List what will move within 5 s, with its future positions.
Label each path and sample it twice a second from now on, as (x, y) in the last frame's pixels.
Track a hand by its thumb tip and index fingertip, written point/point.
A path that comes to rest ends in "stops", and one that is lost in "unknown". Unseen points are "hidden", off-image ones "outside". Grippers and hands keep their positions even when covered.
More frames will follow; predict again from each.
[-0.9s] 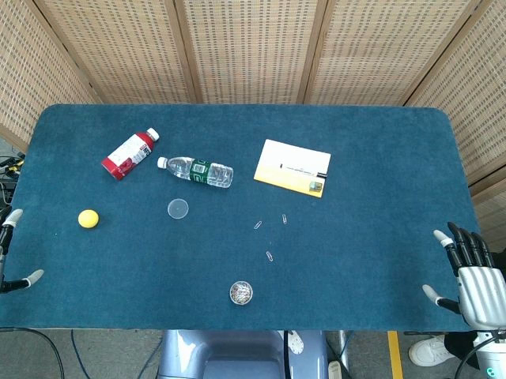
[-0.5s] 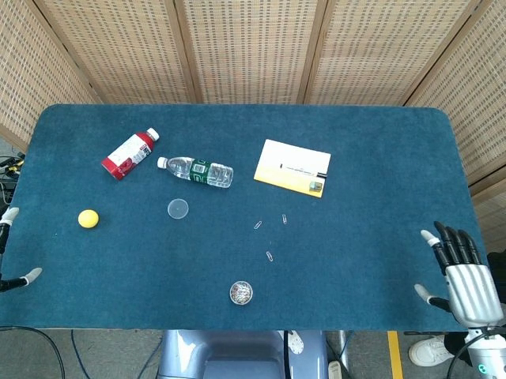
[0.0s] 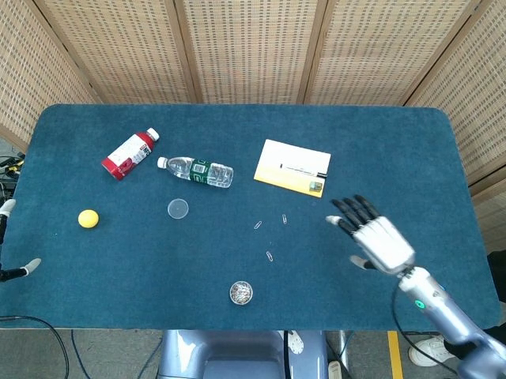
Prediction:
silver paper clip: (258, 225) hidden hidden (258, 225) (258, 225) (258, 225) (258, 226) (258, 229) (251, 251) hidden hidden
right robot hand: (351, 257)/(327, 218) (267, 248)/(246, 227) (261, 235)/(245, 219) (264, 230)/(253, 217) (263, 229)/(254, 219) (263, 230)/(256, 222) (261, 230)/(256, 224) (260, 231)/(255, 225) (254, 251)/(245, 244) (238, 288)/(229, 281) (237, 295)/(230, 290)

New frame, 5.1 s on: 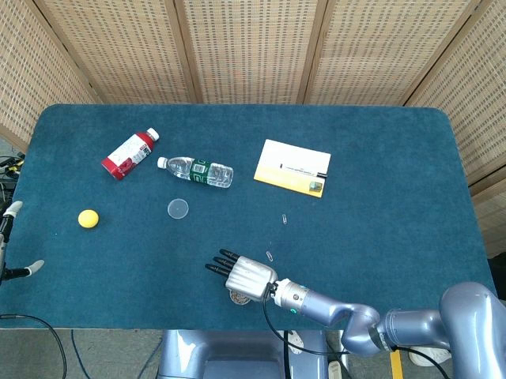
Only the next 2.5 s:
left robot hand: (43, 261)/(21, 202) (43, 261)/(21, 201) (43, 261)/(21, 201) (42, 263)/(19, 203) (42, 269)/(19, 208) (41, 272)/(18, 212)
right robot hand: (238, 295)/(231, 290) (239, 295)/(231, 290) (238, 293)/(225, 285) (285, 264)/(266, 243) (363, 256)/(350, 209) (392, 275)/(395, 220)

